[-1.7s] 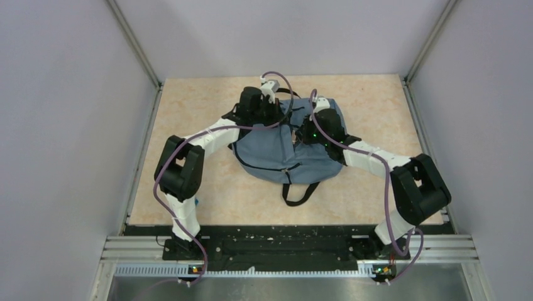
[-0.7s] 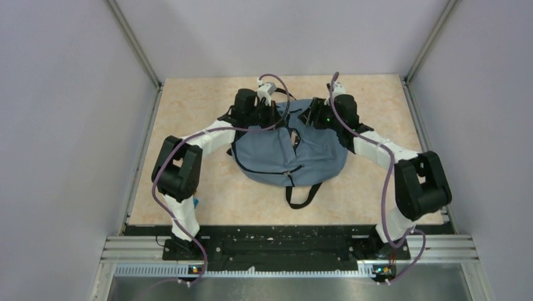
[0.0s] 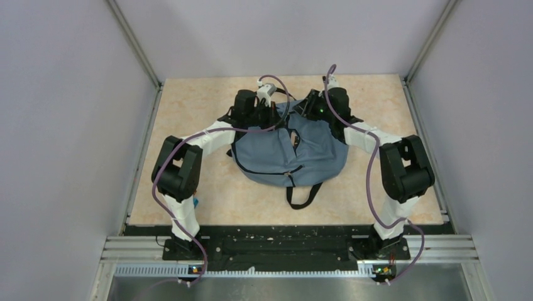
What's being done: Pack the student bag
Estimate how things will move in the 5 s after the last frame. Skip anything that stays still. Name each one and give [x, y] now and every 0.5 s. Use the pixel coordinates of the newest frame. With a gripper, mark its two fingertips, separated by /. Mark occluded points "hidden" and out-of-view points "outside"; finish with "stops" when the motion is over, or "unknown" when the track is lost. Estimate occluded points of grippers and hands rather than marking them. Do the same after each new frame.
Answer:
robot's left gripper: [286, 124]/[286, 124] [282, 126]/[290, 127] [280, 116]/[290, 113] [283, 117]/[292, 113] [287, 117]/[288, 116] [288, 115]/[288, 115] [282, 113]/[287, 111] [289, 119]/[298, 119] [293, 118]/[302, 119] [290, 124]/[299, 124] [297, 121]/[297, 121]
robot's right gripper: [294, 108]/[298, 109] [295, 112]/[295, 112] [298, 123]/[298, 123] [294, 126]/[294, 126] stops

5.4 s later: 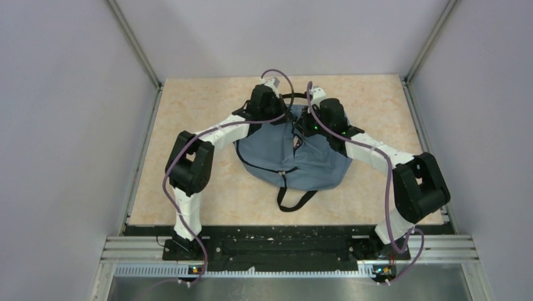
robot's left gripper: [293, 116]/[293, 116] [289, 114]/[289, 114] [273, 104]/[281, 101] [238, 142]/[254, 139] [241, 168]/[252, 163] [243, 130]/[243, 130] [234, 110]/[246, 109] [257, 155]/[269, 153] [264, 156]/[274, 153] [265, 155]/[265, 155] [252, 155]/[262, 154]
robot's right gripper: [294, 125]/[294, 125] [288, 129]/[288, 129] [285, 135]/[299, 127] [322, 140]/[340, 138] [322, 152]/[330, 152] [294, 167]/[294, 167] [300, 135]/[315, 131] [306, 139]/[321, 133] [304, 133]/[318, 128] [314, 130]/[314, 130] [312, 129]/[324, 126]

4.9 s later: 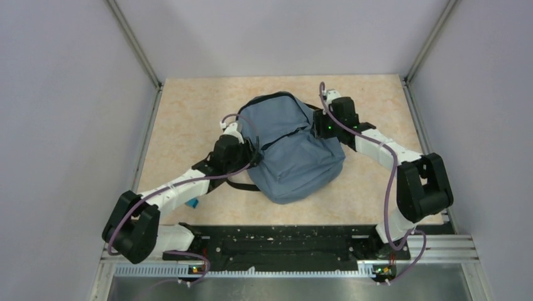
robot's left gripper: [255, 157]/[262, 156] [274, 118]/[285, 122] [285, 126]/[294, 131] [288, 133]/[294, 137] [289, 133]/[293, 136] [292, 132]/[292, 132] [289, 135]/[289, 135] [285, 136]/[285, 136] [284, 135]/[284, 135] [280, 137]/[287, 139] [277, 129]/[288, 136]
robot's right gripper: [312, 131]/[320, 129] [312, 125]/[327, 122] [309, 125]/[324, 122] [308, 126]/[322, 123] [304, 131]/[316, 127] [310, 130]/[310, 130] [308, 130]/[308, 130] [304, 131]/[305, 130] [300, 131]/[309, 126] [297, 133]/[306, 127] [296, 133]/[305, 128]

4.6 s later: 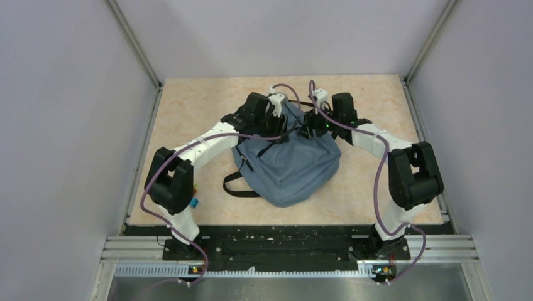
blue-grey backpack: [286, 152] [286, 152] [286, 152] [286, 152] [286, 152] [286, 152] [284, 153] [280, 156] stops
robot's left gripper: [279, 136]/[288, 139] [278, 128]/[288, 137] [280, 128]/[289, 137] [282, 131]/[286, 134] [285, 129]/[286, 130] [286, 129]/[286, 129] [278, 137]/[278, 137] [271, 142]/[271, 142] [268, 146]/[268, 146] stops
robot's right gripper: [297, 133]/[306, 127] [297, 133]/[305, 127] [297, 133]/[305, 127] [297, 133]/[305, 128] [297, 133]/[305, 128] [300, 133]/[302, 132] [301, 131]/[301, 131] [297, 132]/[297, 132] [294, 132]/[297, 131] [290, 128]/[300, 123] [279, 129]/[285, 126]

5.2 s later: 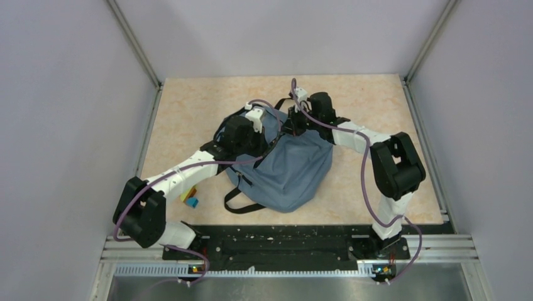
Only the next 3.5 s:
blue-grey backpack: [277, 158] [280, 156] [282, 152] [292, 145] stops
robot's left gripper: [269, 147]/[269, 147] [260, 158]/[260, 158] [253, 162]/[253, 162] [260, 146]/[260, 146] [258, 146]/[260, 146] [234, 133]/[252, 134] [183, 124]/[205, 118] [172, 135]/[195, 128]
robot's right gripper: [281, 129]/[281, 129] [286, 125]/[286, 125] [290, 123]/[290, 123] [309, 119]/[309, 119] [308, 118]/[312, 118] [315, 105]/[334, 101] [351, 111]/[374, 110] [367, 121]/[394, 121]

